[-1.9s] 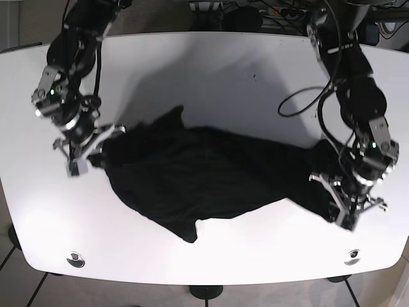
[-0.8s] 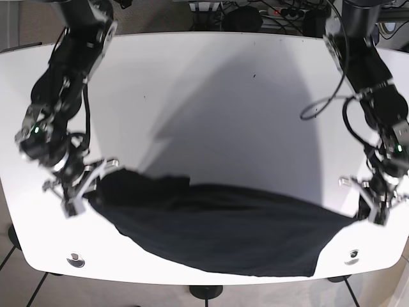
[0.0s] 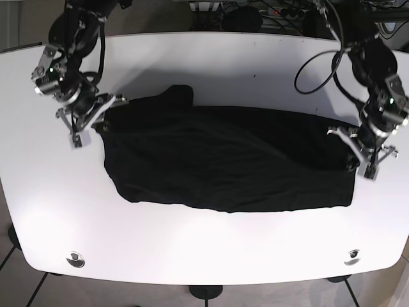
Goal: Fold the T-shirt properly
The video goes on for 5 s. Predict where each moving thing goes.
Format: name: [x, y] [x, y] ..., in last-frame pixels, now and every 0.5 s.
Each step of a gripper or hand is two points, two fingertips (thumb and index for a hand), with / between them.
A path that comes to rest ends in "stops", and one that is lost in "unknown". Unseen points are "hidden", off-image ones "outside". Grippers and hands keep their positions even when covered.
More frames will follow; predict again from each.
black T-shirt with colorful print: [224, 153] [233, 230] [236, 281] [231, 211] [227, 158] [227, 171] [227, 171] [227, 171] [227, 172] [226, 172] [226, 162]
robot's left gripper: [349, 173]/[349, 173] [359, 304]/[358, 304] outside [372, 187]/[371, 187] [365, 119]/[364, 119] [365, 158]/[365, 158] [383, 174]/[363, 172] [376, 160]/[356, 157] [376, 158]/[356, 156] [376, 158]/[356, 155] [368, 150]/[348, 148]
robot's right gripper: [111, 129]/[109, 130] [105, 259]/[103, 260] outside [117, 154]/[115, 155] [123, 97]/[121, 98] [127, 132]/[126, 133] [137, 122]/[111, 128] [160, 103]/[139, 107] [152, 121]/[151, 121] [122, 141]/[102, 143] [125, 120]/[106, 121]

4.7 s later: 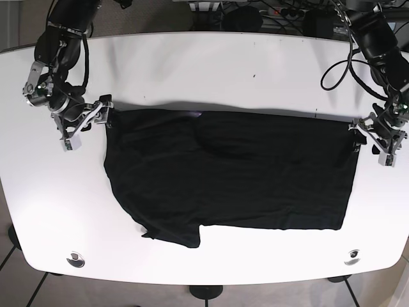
black T-shirt with colorful print: [225, 171] [227, 155] [229, 139] [226, 123] [224, 116] [224, 116] [224, 116] [224, 116] [230, 120] [233, 94] [230, 91]
robot's left gripper: [376, 157]/[356, 154] [367, 140]/[347, 140] [358, 117]/[357, 117] [375, 82]/[357, 78] [376, 155]/[357, 151] [376, 180]/[359, 180] [368, 169]/[353, 172] [340, 176]/[339, 176] [357, 175]/[357, 175] [373, 129]/[372, 129] [382, 115]/[366, 112]
robot's right gripper: [115, 126]/[90, 128] [119, 119]/[115, 119] [115, 107]/[112, 107] [117, 62]/[101, 65] [125, 133]/[99, 137] [139, 173]/[118, 171] [138, 168]/[137, 168] [139, 168]/[137, 168] [133, 181]/[131, 181] [123, 122]/[121, 122] [133, 126]/[108, 130]

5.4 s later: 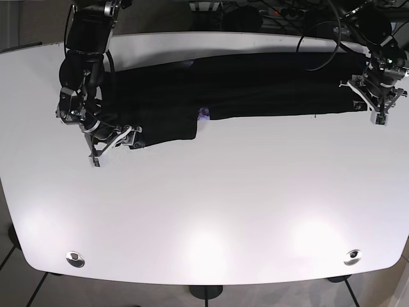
black T-shirt with colorful print: [230, 91] [230, 92] [233, 91] [231, 98] [224, 113] [224, 113] [212, 116] [192, 117] [187, 115] stops
robot's left gripper: [372, 114]/[358, 112] [364, 104]/[351, 103] [365, 105]/[353, 104] [357, 122]/[345, 121] [384, 135]/[363, 136] [361, 118]/[343, 121] [356, 138]/[353, 138] [240, 131]/[237, 129] [202, 130]/[188, 116] [287, 148]/[283, 145] [291, 128]/[288, 127]
robot's right gripper: [142, 146]/[120, 144] [136, 142]/[135, 142] [120, 118]/[99, 120] [139, 105]/[134, 105] [132, 106]/[126, 107] [131, 106]/[126, 106] [132, 106]/[127, 106] [132, 106]/[126, 107] [133, 107]/[127, 107] [93, 128]/[77, 122] [114, 122]/[101, 113]

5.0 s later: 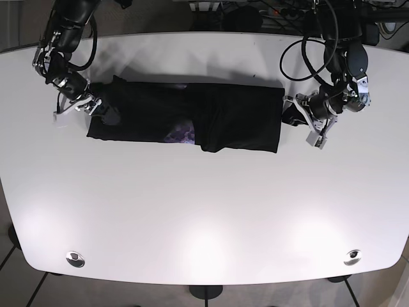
black T-shirt with colorful print: [187, 115] [182, 121] [181, 125] [184, 124] [185, 123] [185, 123] [185, 122] [186, 121] [187, 120] [187, 129] [208, 142]
robot's left gripper: [291, 128]/[288, 127] [265, 123]/[262, 122] [233, 122]/[230, 121] [233, 123]/[230, 121] [309, 141]/[305, 140] [301, 142]/[298, 140] [200, 120]/[197, 117] [247, 148]/[244, 146] [235, 132]/[233, 129] [223, 116]/[220, 113] [245, 165]/[242, 163]
robot's right gripper: [114, 122]/[101, 113] [102, 128]/[100, 128] [186, 136]/[183, 137] [215, 124]/[191, 137] [194, 114]/[166, 128] [239, 92]/[223, 107] [156, 165]/[152, 166] [162, 155]/[157, 156] [145, 168]/[140, 169] [151, 157]/[146, 158] [155, 133]/[150, 134]

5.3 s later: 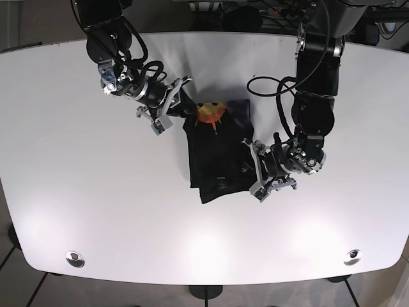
black T-shirt with colorful print: [220, 149] [223, 148] [226, 147] [283, 148] [367, 140] [404, 100] [403, 102] [402, 105] [401, 106] [401, 106] [397, 149]
olive green T-shirt: hidden hidden hidden hidden hidden hidden hidden [214, 217] [214, 217] [215, 218] [211, 209]
human hand: outside outside outside outside outside outside outside outside [396, 255]/[401, 253] [400, 209]/[405, 205] [403, 192]/[408, 188]
robot's left gripper: [255, 184]/[244, 174] [236, 164]/[222, 155] [240, 171]/[225, 162] [255, 164]/[235, 157] [394, 127]/[378, 125] outside/[408, 110] [369, 162]/[350, 152] [313, 154]/[290, 145] [314, 159]/[290, 150] [312, 153]/[289, 145] [312, 154]/[290, 146]
robot's right gripper: [192, 113]/[187, 116] [195, 118]/[190, 121] [176, 124]/[171, 126] [153, 131]/[148, 132] [155, 135]/[150, 137] [156, 135]/[150, 136] [156, 124]/[150, 126] [156, 127]/[151, 129] [157, 167]/[144, 171] [161, 186]/[140, 188] [155, 161]/[153, 162]

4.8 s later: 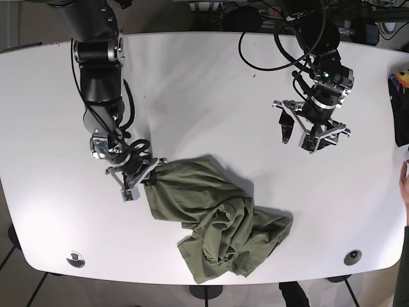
black T-shirt with colorful print: [401, 106] [391, 214] [369, 276] hidden hidden hidden hidden hidden hidden hidden hidden
olive green T-shirt: [215, 218] [204, 195] [190, 175] [189, 173] [188, 172] [186, 172] [184, 172] [187, 169] [187, 169] [189, 165] [194, 177]
human hand: [405, 162]/[408, 157] [400, 237]/[406, 233] [371, 281]/[385, 285] outside outside outside outside outside outside outside outside
robot's left gripper: [312, 154]/[289, 145] [309, 150]/[287, 142] [309, 150]/[287, 141] [342, 145]/[320, 139] [356, 143]/[334, 139] [353, 140]/[331, 135] [353, 140]/[331, 135] [349, 143]/[327, 139] [349, 143]/[328, 139] [350, 143]/[328, 140] [343, 142]/[320, 137]
robot's right gripper: [152, 181]/[151, 182] [150, 109]/[148, 110] [158, 102]/[132, 114] [229, 158]/[206, 184] [264, 177]/[245, 200] [247, 164]/[229, 184] [230, 180]/[229, 181] [252, 174]/[233, 189] [245, 173]/[226, 191] [246, 181]/[245, 183] [268, 302]/[266, 303]

